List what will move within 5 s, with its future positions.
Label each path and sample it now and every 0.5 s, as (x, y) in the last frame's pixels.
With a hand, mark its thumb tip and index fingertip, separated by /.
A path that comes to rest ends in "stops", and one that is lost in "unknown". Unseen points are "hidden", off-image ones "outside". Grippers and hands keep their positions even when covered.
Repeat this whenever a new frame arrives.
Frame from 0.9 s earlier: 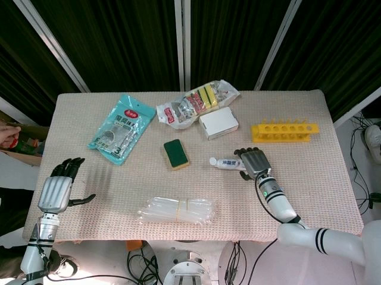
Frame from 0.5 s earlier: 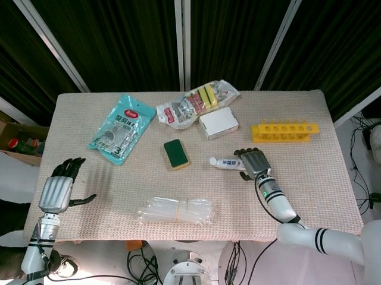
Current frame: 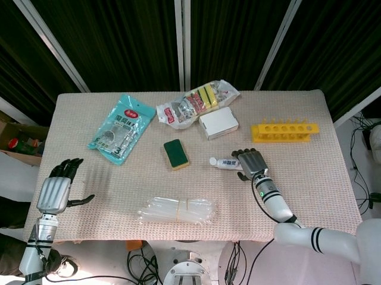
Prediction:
white toothpaste tube: (232, 164) (232, 164) (232, 164) (230, 164) (226, 162) (225, 156) (221, 148) (190, 146) (180, 149) (176, 155) (173, 158)
left robot hand: (95, 195)/(83, 159) (95, 195)/(83, 159) (94, 195)/(83, 159) (94, 195)/(83, 159) (94, 195)/(82, 159) (97, 192)/(86, 156) (115, 182)/(105, 142) (157, 170)/(152, 119) (182, 155)/(192, 112) (185, 147)/(200, 108) (185, 145)/(197, 107)
right robot hand: (238, 172)/(232, 155) (238, 171)/(234, 157) (237, 170)/(234, 158) (235, 168)/(232, 159) (231, 166)/(229, 157) (228, 161)/(228, 153) (221, 153)/(222, 144) (192, 151)/(193, 142) (177, 157)/(177, 144) (172, 159)/(171, 148) (170, 162)/(170, 149)

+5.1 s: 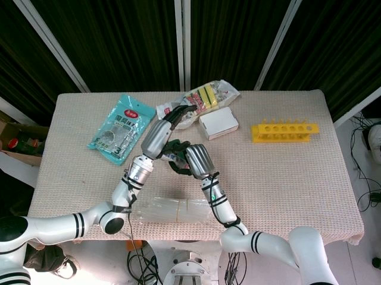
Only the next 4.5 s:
white toothpaste tube: (172, 158) (171, 156) (171, 156) (171, 156) (172, 159) (178, 159) (190, 156) (222, 154) (247, 161) (242, 163)
left robot hand: (185, 145)/(196, 107) (185, 141)/(192, 106) (184, 140)/(190, 106) (183, 139)/(190, 107) (183, 143)/(195, 110) (184, 147)/(196, 113) (162, 136)/(171, 98) (118, 134)/(112, 99) (94, 157)/(84, 126) (88, 175)/(74, 142)
right robot hand: (170, 162)/(170, 149) (172, 162)/(174, 148) (173, 162)/(176, 148) (174, 163)/(176, 148) (173, 166)/(175, 148) (175, 165)/(175, 147) (185, 157)/(189, 147) (218, 157)/(219, 144) (263, 174)/(260, 145) (280, 180)/(282, 141)

